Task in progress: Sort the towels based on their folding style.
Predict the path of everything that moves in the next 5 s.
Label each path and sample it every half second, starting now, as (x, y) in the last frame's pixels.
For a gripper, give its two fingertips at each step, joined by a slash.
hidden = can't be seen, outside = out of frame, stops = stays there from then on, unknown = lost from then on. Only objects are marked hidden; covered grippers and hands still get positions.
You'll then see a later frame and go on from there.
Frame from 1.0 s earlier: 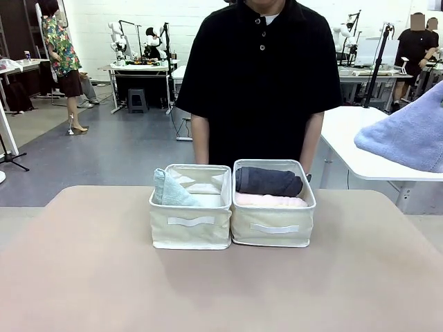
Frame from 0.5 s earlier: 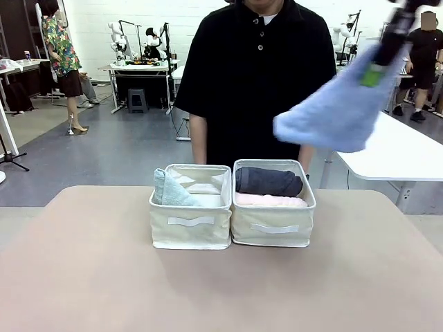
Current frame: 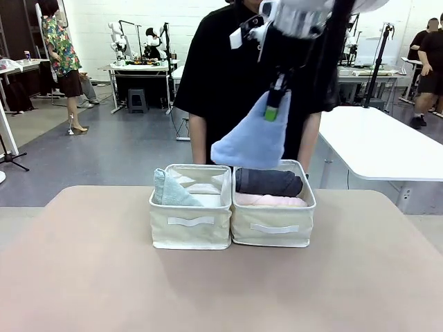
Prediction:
blue triangle-folded towel: (255, 136) (244, 140) (234, 144) (210, 142) (201, 149) (202, 167) (204, 172) (204, 172) (204, 180) (204, 187) (206, 190)
robot's right gripper: (268, 115)/(267, 119) (245, 123)/(244, 127) (247, 123)/(245, 126) (222, 122)/(220, 125) (212, 128)/(210, 132) (214, 148)/(213, 152) (214, 153)/(213, 157) (214, 154)/(213, 157) (211, 165)/(211, 168) (212, 172)/(211, 176) (213, 178)/(212, 181)

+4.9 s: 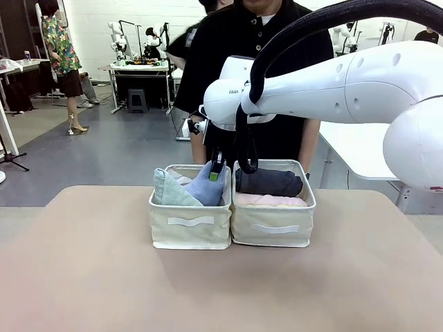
robot's right gripper: (212, 177)/(212, 180) (214, 185)/(214, 188) (215, 185)/(214, 192) (215, 180)/(213, 192) (213, 175)/(211, 189) (241, 140)/(240, 157) (309, 153)/(303, 174) (307, 152)/(301, 173) (337, 109)/(334, 128) outside outside

